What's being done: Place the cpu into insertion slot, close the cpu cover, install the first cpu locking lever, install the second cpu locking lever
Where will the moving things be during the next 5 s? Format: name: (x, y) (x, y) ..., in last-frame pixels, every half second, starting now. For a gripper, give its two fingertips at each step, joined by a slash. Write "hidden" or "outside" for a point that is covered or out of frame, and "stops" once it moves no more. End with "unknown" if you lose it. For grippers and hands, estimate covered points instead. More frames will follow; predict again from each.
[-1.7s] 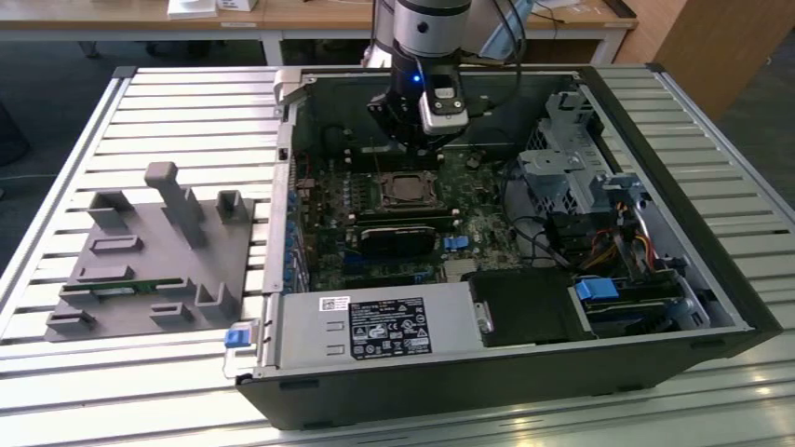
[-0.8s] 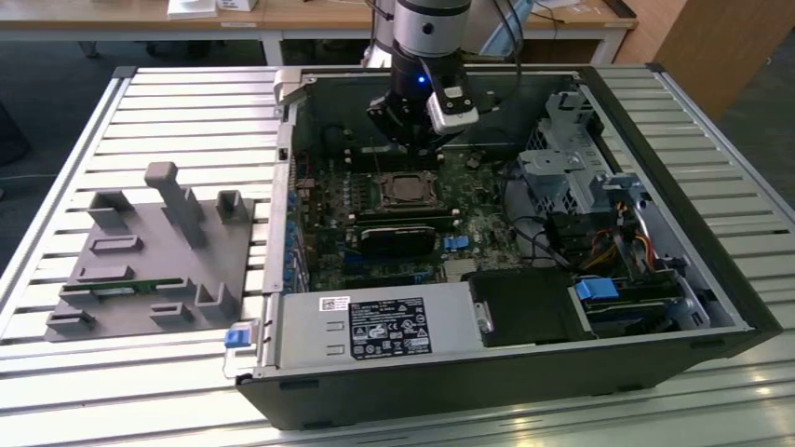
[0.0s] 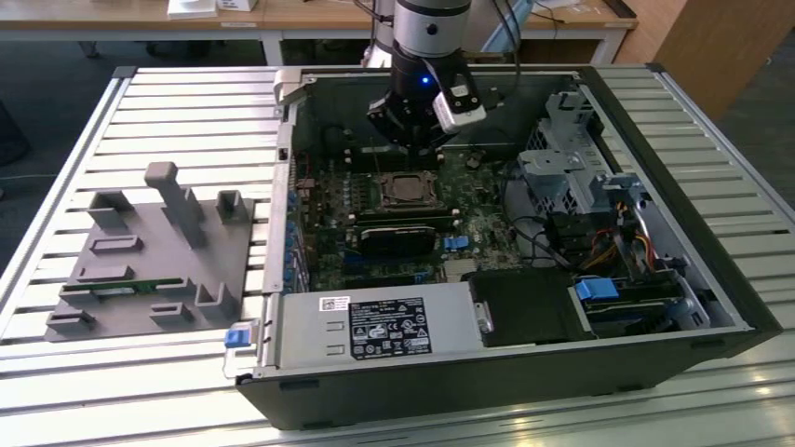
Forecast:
gripper: (411, 173)/(411, 173) (411, 173)/(411, 173) (411, 173)/(410, 173) (407, 173)/(407, 173) (404, 173)/(403, 173) (402, 173)/(401, 173) (400, 174)/(399, 174) (398, 174)/(398, 174) (395, 176)/(395, 176) (389, 176)/(389, 176) (383, 176)/(382, 176)

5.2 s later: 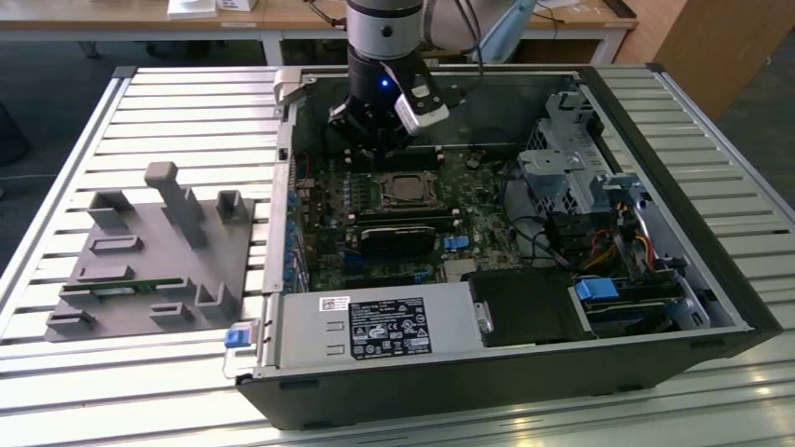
gripper: (380, 176)/(380, 176) (373, 175)/(373, 175) (370, 173)/(369, 173) (367, 168)/(367, 168) (365, 163)/(365, 163) (364, 160)/(364, 160) (364, 158)/(364, 158) (366, 157)/(366, 157) stops

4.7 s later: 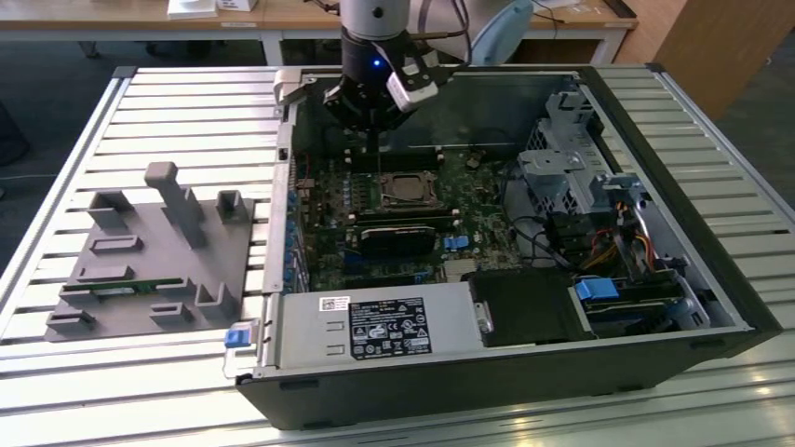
metal cpu locking lever: (379, 154) (384, 156) (390, 159) (395, 161) (400, 163) stops
gripper: (372, 157)/(372, 157) (374, 157)/(373, 157) (378, 157)/(378, 157) (384, 156)/(383, 156) (389, 156)/(389, 156) (391, 154)/(391, 154) (392, 156)/(391, 156) (394, 158)/(393, 158) (399, 159)/(398, 159) stops

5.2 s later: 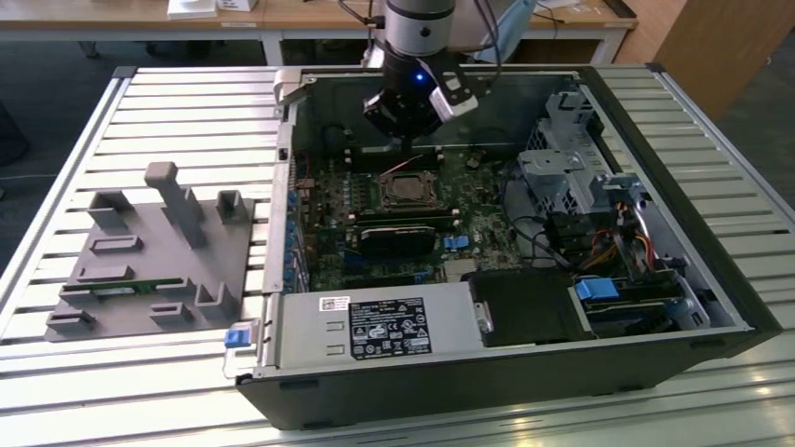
gripper: (403, 160)/(403, 160) (405, 161)/(404, 161) (407, 162)/(406, 162) (408, 163)/(407, 163) (410, 163)/(409, 163) (412, 165)/(411, 165) (414, 167)/(413, 167) stops

